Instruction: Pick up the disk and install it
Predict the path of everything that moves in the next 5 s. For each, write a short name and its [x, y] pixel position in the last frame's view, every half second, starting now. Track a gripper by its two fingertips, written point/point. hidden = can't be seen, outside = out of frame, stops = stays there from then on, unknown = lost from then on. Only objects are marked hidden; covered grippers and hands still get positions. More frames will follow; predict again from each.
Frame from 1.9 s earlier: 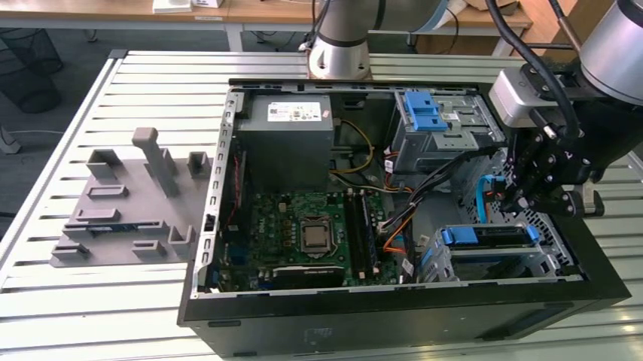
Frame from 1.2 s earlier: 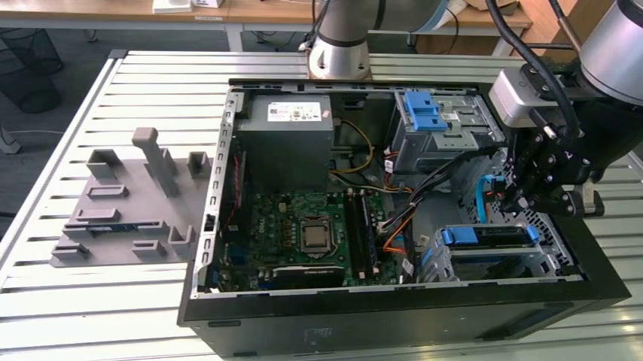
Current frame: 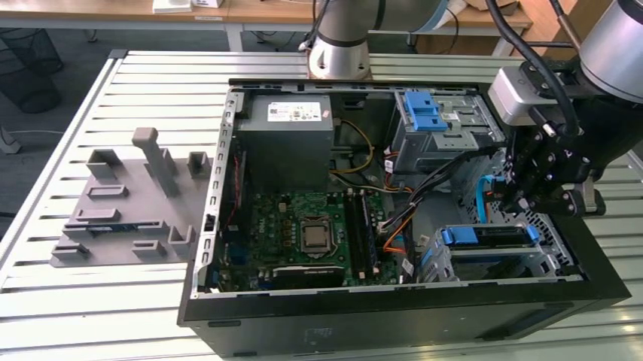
gripper: [509, 199]/[514, 210] [510, 202]/[512, 207] [510, 202]/[512, 207] [510, 203]/[513, 208] [513, 209]/[515, 213] [512, 212]/[514, 217] [511, 213]/[513, 218] [511, 213]/[513, 218] [511, 213]/[513, 218] [512, 217]/[514, 221] [512, 218]/[514, 223]

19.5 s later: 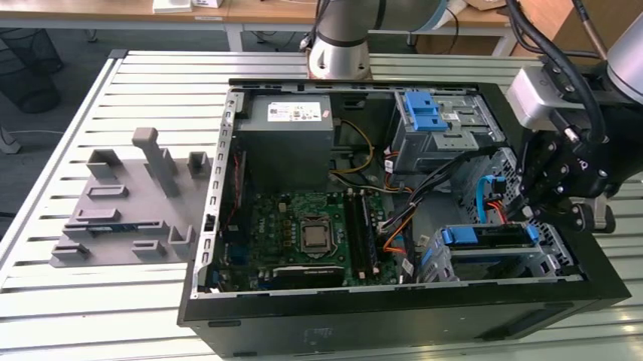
gripper: [515, 216]/[515, 217] [517, 215]/[517, 215] [517, 215]/[517, 215] [517, 214]/[517, 215] [520, 211]/[520, 211] [511, 210]/[511, 211] [509, 205]/[509, 206] [510, 194]/[510, 195] [508, 184]/[509, 184] [504, 179]/[504, 179] [501, 175]/[501, 176]

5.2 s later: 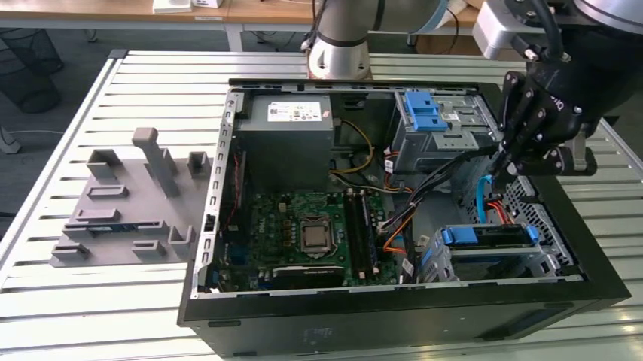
gripper: [500, 176]/[501, 177] [498, 178]/[501, 185] [494, 182]/[498, 193] [495, 186]/[497, 190] [496, 187]/[496, 188] [494, 187]/[496, 193] stops

